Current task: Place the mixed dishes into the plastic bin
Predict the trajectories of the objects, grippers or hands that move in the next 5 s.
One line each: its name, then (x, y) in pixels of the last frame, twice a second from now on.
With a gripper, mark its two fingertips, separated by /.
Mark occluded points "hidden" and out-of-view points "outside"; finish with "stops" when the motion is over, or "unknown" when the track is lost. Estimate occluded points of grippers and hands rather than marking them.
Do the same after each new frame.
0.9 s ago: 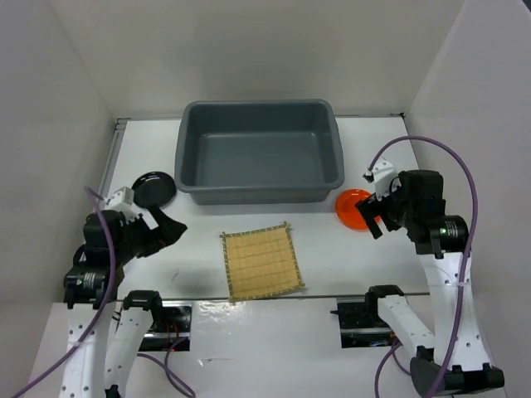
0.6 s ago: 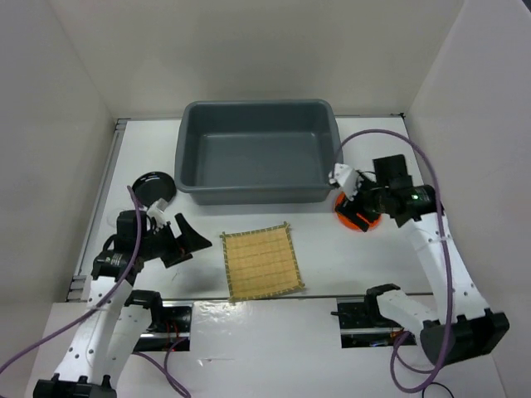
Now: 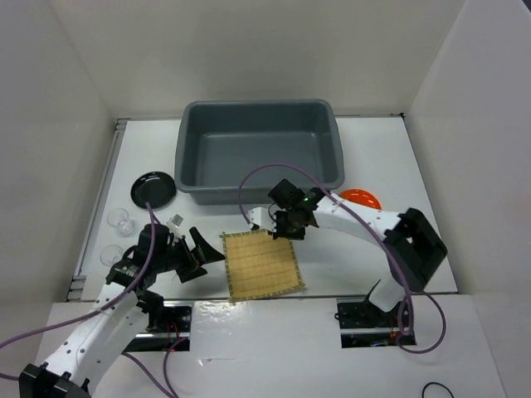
yellow bamboo mat: (261, 262) (262, 262) (263, 264) (267, 263) (274, 251) (273, 222) (278, 128) (274, 154) (283, 160) (277, 160) (277, 160)
robot's left gripper: (207, 271)/(224, 257) (208, 268)/(224, 252) (218, 274)/(236, 259) (239, 268)/(252, 259) (259, 251)/(260, 250) (254, 219)/(254, 219) (261, 117)/(261, 117) (259, 153)/(260, 153) (266, 164)/(275, 150) (239, 142)/(255, 129) (241, 143)/(264, 135)
robot's right gripper: (289, 236)/(289, 236) (285, 246)/(285, 246) (283, 245)/(283, 245) (282, 244)/(282, 244) (290, 237)/(290, 237) (346, 190)/(346, 190) (368, 195)/(371, 194) (369, 194)/(374, 192) (356, 199)/(384, 189) (375, 180)/(403, 176) (366, 201)/(391, 197)

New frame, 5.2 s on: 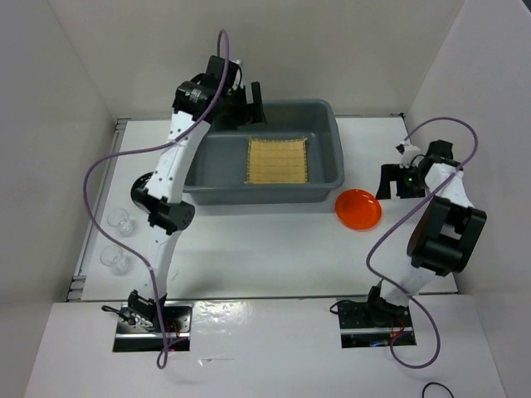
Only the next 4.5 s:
orange plate: (358, 209) (358, 209) (361, 208) (369, 195) (356, 133) (298, 147) (289, 153) (284, 156) stops
robot's left gripper: (238, 128)/(265, 122) (218, 136)/(250, 133) (190, 167)/(222, 160) (181, 172)/(211, 163) (152, 181)/(181, 168) (125, 185)/(153, 166) (115, 186)/(141, 165) (108, 185)/(131, 165) (136, 200)/(148, 182) (143, 192)/(151, 176)
robot's right gripper: (376, 198)/(399, 197) (372, 207)/(387, 211) (365, 208)/(369, 211) (390, 198)/(390, 198) (343, 115)/(343, 115) (309, 137)/(309, 137) (301, 141)/(302, 140) (295, 142)/(311, 131) (320, 108)/(342, 91) (323, 122)/(344, 107)

